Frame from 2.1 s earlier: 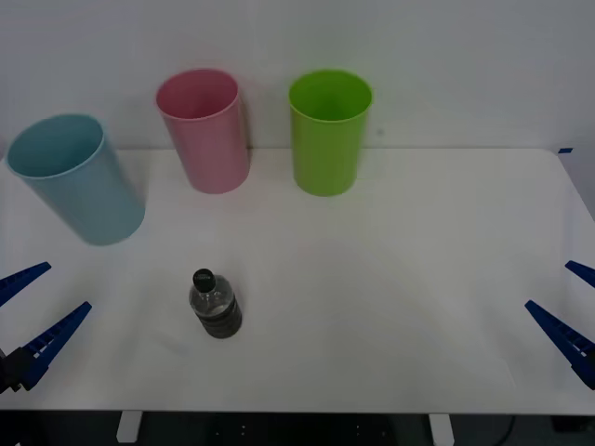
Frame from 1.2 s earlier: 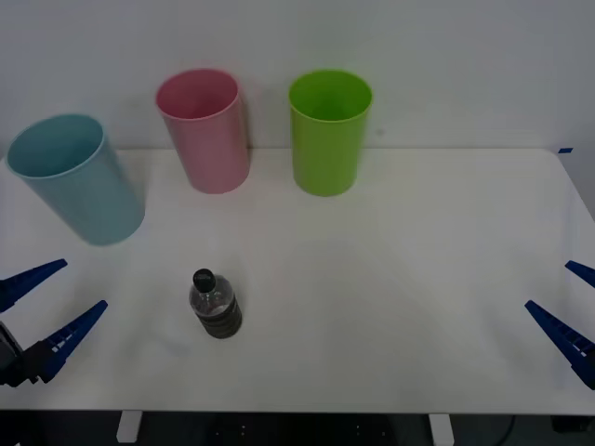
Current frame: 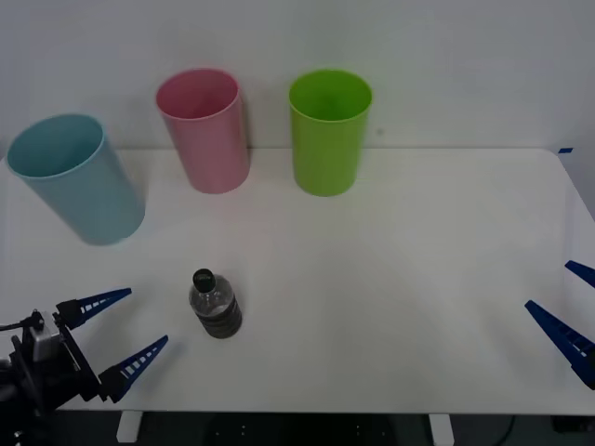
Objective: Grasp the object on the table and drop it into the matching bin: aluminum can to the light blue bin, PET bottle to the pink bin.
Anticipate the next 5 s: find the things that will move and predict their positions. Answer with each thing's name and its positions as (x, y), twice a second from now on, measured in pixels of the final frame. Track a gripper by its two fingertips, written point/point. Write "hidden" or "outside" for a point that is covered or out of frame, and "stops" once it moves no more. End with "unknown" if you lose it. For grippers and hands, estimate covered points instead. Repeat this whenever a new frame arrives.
clear PET bottle with black cap: (215, 305) (215, 305) (215, 305) (215, 305) (214, 304) (212, 299) (206, 293) (185, 264) (161, 232) (139, 198) (126, 137)
robot's left gripper: (163, 334)/(130, 291) (193, 329)/(159, 287) (216, 324)/(183, 284) (229, 316)/(197, 277) (237, 314)/(205, 275) (229, 300)/(215, 284) (221, 289)/(214, 282) (197, 272)/(190, 266) (172, 244)/(165, 239) (154, 190)/(147, 186) (144, 128)/(136, 125)

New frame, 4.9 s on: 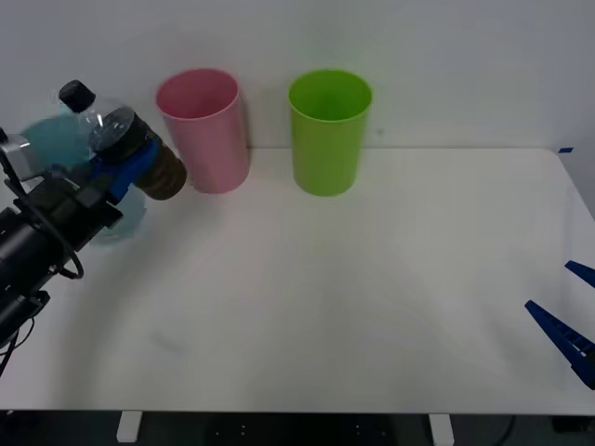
clear PET bottle with black cap: (127, 144) (120, 93) (135, 70) (151, 49) (167, 31) (180, 37) (192, 74) (203, 124) (213, 136) stops
robot's left gripper: (146, 136)/(138, 134) (140, 86)/(132, 85) (140, 53)/(132, 52) (158, 34)/(148, 34) (179, 29)/(170, 28) (189, 30)/(179, 28) (210, 31)/(162, 23) (213, 35)/(164, 30) (192, 45)/(147, 41) (165, 68)/(124, 66) (125, 103)/(87, 98)

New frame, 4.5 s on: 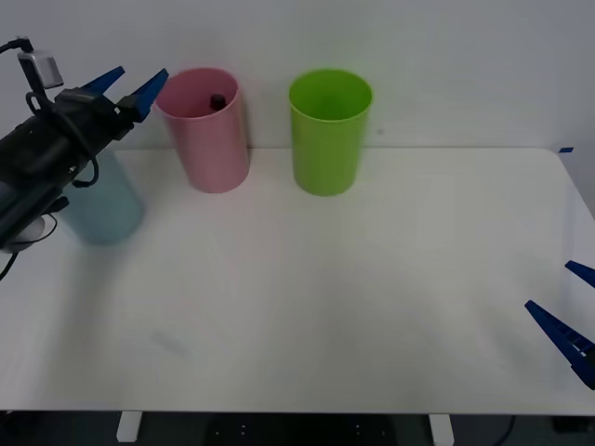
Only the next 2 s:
robot's left gripper: (162, 70)/(122, 68) (121, 105)/(84, 100) (73, 153)/(36, 139) (42, 226)/(7, 198) (25, 278)/outside

